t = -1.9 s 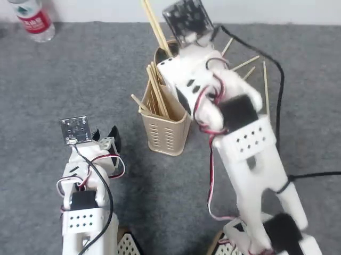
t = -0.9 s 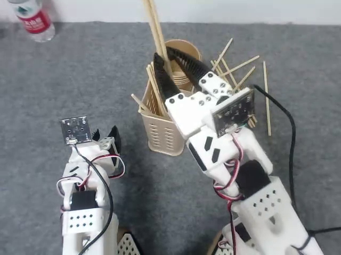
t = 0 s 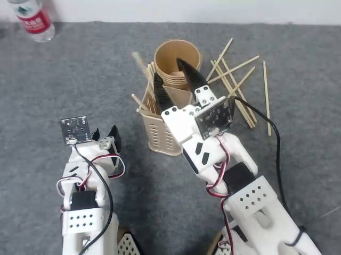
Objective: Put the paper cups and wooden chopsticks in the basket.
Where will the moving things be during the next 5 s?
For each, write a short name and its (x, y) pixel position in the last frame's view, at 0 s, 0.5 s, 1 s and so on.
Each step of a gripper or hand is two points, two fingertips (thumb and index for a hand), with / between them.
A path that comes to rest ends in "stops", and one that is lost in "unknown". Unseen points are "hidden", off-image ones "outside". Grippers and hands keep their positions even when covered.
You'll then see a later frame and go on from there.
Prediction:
wooden chopstick: (153, 85) (159, 88) (165, 92) stops
wooden chopstick: (155, 85) (158, 88) (161, 92) stops
wooden chopstick: (267, 98) (267, 98) (267, 98) (267, 98) (274, 86) (277, 52) (254, 40) (216, 44) (177, 49) (157, 55) (157, 67)
right gripper: (156, 73)/(177, 58) (201, 81)/(220, 72) (246, 88)/(263, 87) (265, 93)/(274, 94) (272, 83)/(276, 82) (274, 53)/(279, 53) (251, 46)/(258, 45) (214, 56)/(221, 54) (176, 62)/(183, 59) (157, 66)/(165, 62) (165, 71)/(177, 67)

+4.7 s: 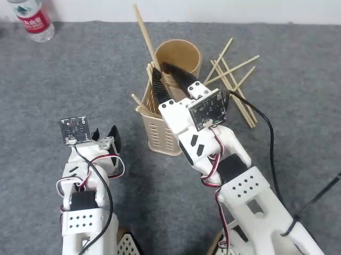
beige plastic basket: (170, 109) (170, 109) (169, 109) (172, 109) (164, 109) (147, 111) (149, 107) stops
stack of brown paper cups: (177, 65) (177, 65) (176, 64) (180, 65) (168, 65) (134, 72) (136, 64) (139, 62) stops
wooden chopstick: (167, 93) (167, 93) (166, 93) (169, 94) (159, 95) (138, 107) (141, 95) (143, 91) stops
wooden chopstick: (162, 93) (162, 93) (161, 93) (165, 94) (155, 96) (136, 109) (137, 99) (138, 96) stops
wooden chopstick: (155, 57) (159, 73) (163, 89) (167, 94) (157, 94) (137, 106) (138, 96) (139, 94) stops
wooden chopstick: (226, 73) (226, 73) (226, 73) (226, 73) (226, 73) (226, 73) (226, 73) (226, 73) (226, 73) (228, 76) (232, 80)
right gripper: (154, 67)/(163, 62) (173, 74)/(186, 70) (192, 81)/(210, 78) (192, 88)/(210, 83) (182, 90)/(198, 84) (163, 96)/(179, 87) (173, 77)/(190, 69) (217, 69)/(235, 67) (226, 77)/(243, 74) (221, 82)/(237, 77) (219, 84)/(234, 76)
hand on the right: outside outside outside outside outside outside outside outside (247, 246)/(250, 239) (241, 246)/(246, 237) (232, 246)/(238, 235)

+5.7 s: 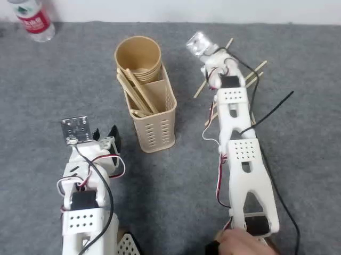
wooden chopstick: (214, 68) (222, 71) (239, 82) (243, 86) (243, 88) (243, 89) (245, 89) (246, 90) (249, 81) (254, 74) (258, 61)
wooden chopstick: (238, 85) (238, 85) hidden hidden hidden (249, 92) (249, 92) (248, 92) (251, 82) (256, 76) (260, 62)
wooden chopstick: (234, 99) (236, 102) (247, 129) (250, 136) stops
wooden chopstick: (232, 94) hidden (249, 122) (250, 123) (250, 125) stops
wooden chopstick: (235, 94) hidden hidden hidden hidden (243, 95) (240, 92) (237, 90) (244, 84) (254, 82) (246, 98)
right gripper: (216, 87)/(230, 75) (225, 87)/(237, 76) (237, 93)/(248, 83) (241, 96)/(252, 87) (242, 96)/(254, 90) (243, 97)/(255, 92) (245, 97)/(254, 93) (246, 98)/(252, 95) (251, 90)/(256, 87) (258, 84)/(262, 80) (261, 67)/(266, 64)

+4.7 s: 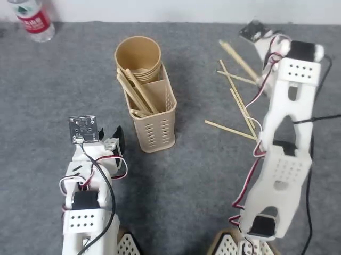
wooden chopstick: (254, 76) (261, 50) (185, 55) (140, 61) (141, 60) (141, 70) (147, 77) (158, 84) (164, 88) stops
wooden chopstick: (256, 78) (262, 52) (186, 57) (140, 62) (140, 59) (135, 71) (136, 80) (139, 88) (141, 92) stops
wooden chopstick: (256, 83) (239, 108) stops
right gripper: (259, 85)/(264, 81) (262, 56)/(267, 52) (182, 59)/(191, 55) (139, 67)/(147, 62) (139, 64)/(146, 59) (143, 73)/(156, 63) (168, 84)/(183, 73) (208, 95)/(224, 86) (232, 103)/(247, 95) (234, 103)/(243, 98) (235, 104)/(240, 100)

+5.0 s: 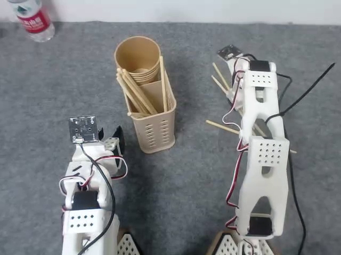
wooden chopstick: (251, 137) (250, 143) stops
wooden chopstick: (239, 106) (239, 79) (230, 56) (166, 70) (132, 61) (150, 52) (152, 68) (167, 89) stops
wooden chopstick: (234, 96) (234, 71) (225, 45) (159, 60) (125, 51) (146, 43) (142, 48) (144, 95) stops
right gripper: (235, 104)/(240, 100) (236, 79)/(241, 76) (228, 57)/(234, 55) (167, 79)/(174, 73) (129, 63)/(136, 58) (145, 50)/(152, 47) (150, 75)/(158, 73) (155, 94)/(176, 76) (215, 112)/(232, 102) (244, 125)/(258, 117) (247, 128)/(258, 121)

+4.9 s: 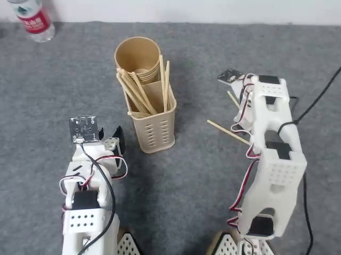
wooden chopstick: (253, 128) (253, 128) (253, 129) (248, 100) (214, 103) (166, 63) (149, 48) (148, 65) (146, 81) (145, 91) (145, 91)
right gripper: (247, 129)/(259, 121) (248, 125)/(255, 120) (247, 125)/(252, 121) (244, 98)/(249, 95) (209, 104)/(216, 99) (157, 52)/(165, 48) (142, 40)/(149, 37) (175, 78)/(185, 72) (208, 115)/(221, 107) (228, 138)/(241, 130) (230, 139)/(239, 132)

